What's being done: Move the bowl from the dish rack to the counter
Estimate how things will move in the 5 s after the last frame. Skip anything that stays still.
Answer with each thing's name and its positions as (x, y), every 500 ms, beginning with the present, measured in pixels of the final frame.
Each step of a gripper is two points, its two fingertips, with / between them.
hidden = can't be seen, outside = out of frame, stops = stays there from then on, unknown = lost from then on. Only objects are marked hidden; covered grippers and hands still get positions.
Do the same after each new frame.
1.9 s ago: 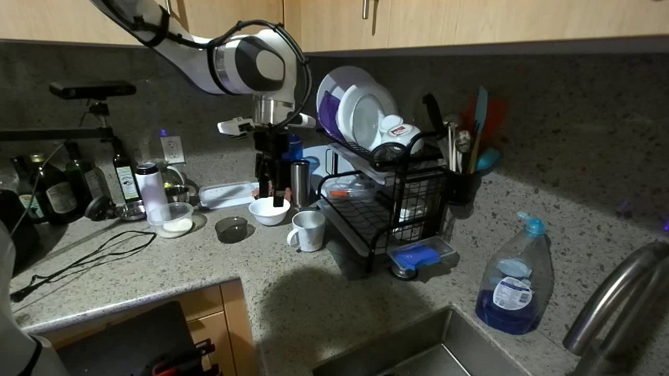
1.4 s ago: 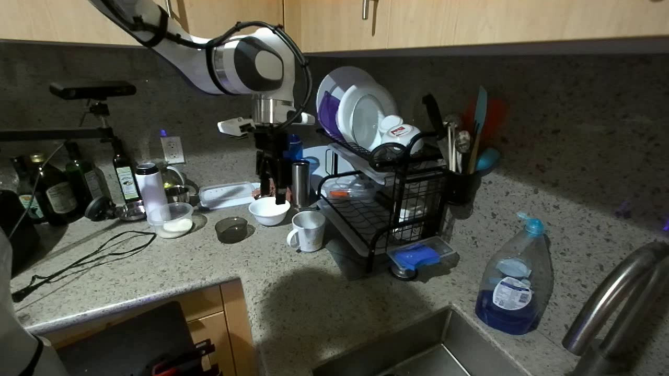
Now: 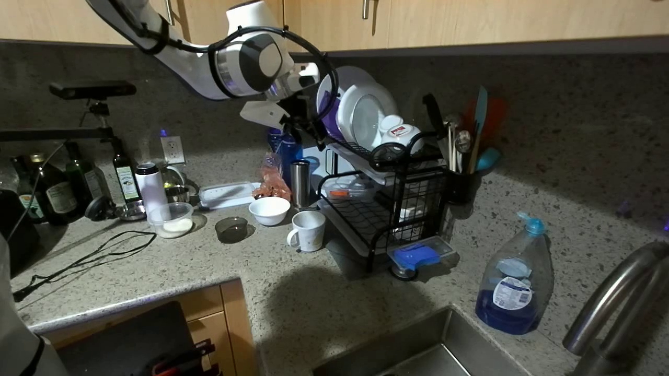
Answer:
gripper: (322, 148)/(300, 142) (323, 147)/(300, 140) (337, 125)/(313, 121) (350, 117)/(325, 113) (366, 108)/(341, 104) (360, 109)/(335, 103) (356, 114)/(340, 108) (350, 113)/(344, 111) (353, 116)/(339, 111) (352, 117)/(340, 113) (358, 117)/(342, 116)

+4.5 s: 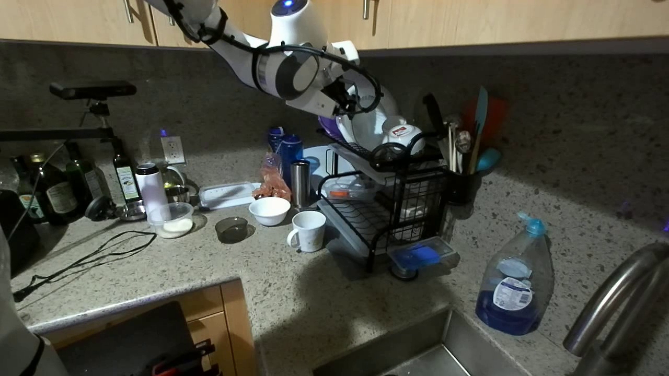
shallow white bowl: (371, 123) (371, 123) (371, 123) (371, 123) (371, 123) (371, 122) (370, 121) (368, 120) (365, 118) (363, 114) (359, 113)
gripper: (353, 117)/(340, 113) (358, 117)/(342, 117) (353, 123)/(344, 122) (353, 125)/(350, 125) (353, 120)/(351, 120) (354, 115)/(352, 115) (353, 114)/(351, 114) (350, 114)/(348, 114) (348, 111)/(346, 110) (346, 103)/(344, 103) (341, 105)/(339, 105)

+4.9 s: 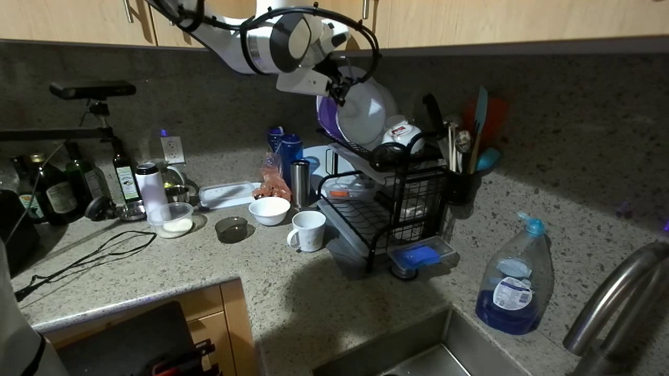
shallow white bowl: (361, 113) (354, 112) (348, 112) (342, 112) (341, 112) (339, 113) (339, 113) (339, 114) (337, 116) (331, 119) (326, 125)
gripper: (343, 103)/(341, 103) (337, 104)/(335, 104) (331, 102)/(329, 101) (322, 101)/(320, 101) (317, 103)/(315, 103) (316, 104)/(314, 104) (318, 105)/(316, 105) (318, 106)/(316, 106) (315, 108)/(313, 108) (309, 111)/(307, 111) (303, 116)/(302, 116)

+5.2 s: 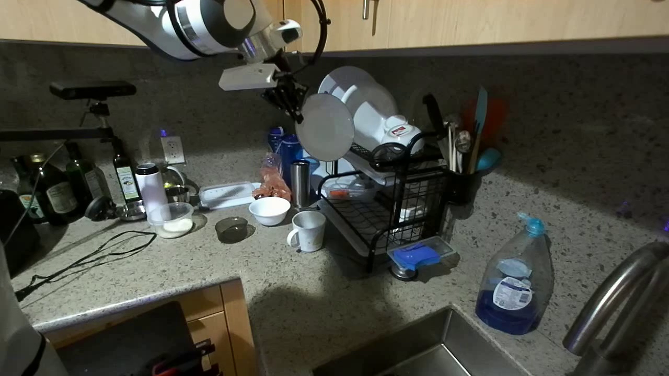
shallow white bowl: (324, 127) (316, 159) (314, 180) (312, 200) (313, 216) (315, 229) (318, 240) (324, 251) (326, 261) (327, 267) (327, 268)
gripper: (301, 121)/(299, 121) (294, 148)/(292, 148) (294, 161)/(292, 161) (292, 182)/(290, 182) (293, 198)/(291, 197) (295, 209)/(294, 208) (299, 218)/(297, 217) (307, 228)/(305, 228) (310, 238)/(308, 238) (311, 243)/(310, 243) (310, 244)/(309, 243)

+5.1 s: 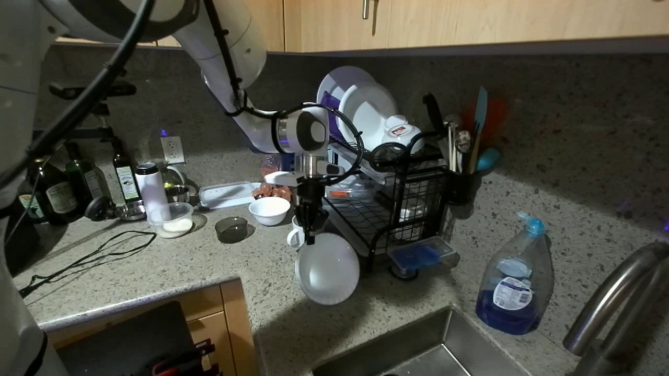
shallow white bowl: (327, 268) (331, 269) (337, 272) (339, 273) (342, 277) (342, 279) (342, 279) (343, 282) (345, 286) (349, 293) (351, 296)
gripper: (311, 244)/(309, 243) (314, 244)/(313, 244) (320, 247)/(318, 246) (321, 248)/(320, 248) (323, 252)/(322, 252) (323, 253)/(322, 252) (323, 253)/(322, 253) (324, 256)/(323, 256) (326, 260)/(325, 260) (330, 266)/(328, 266) (331, 269)/(329, 269)

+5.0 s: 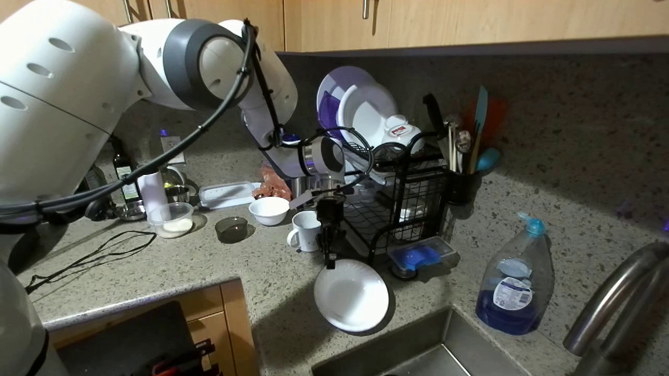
gripper: (331, 269)/(329, 269) (330, 269)/(329, 269) (330, 269)/(329, 269) (330, 269)/(329, 269) (330, 273)/(329, 273) (331, 272)/(330, 272) (332, 273)/(329, 273) (333, 273)/(330, 273) (335, 267)/(330, 267) (333, 252)/(322, 251) (335, 227)/(320, 223)

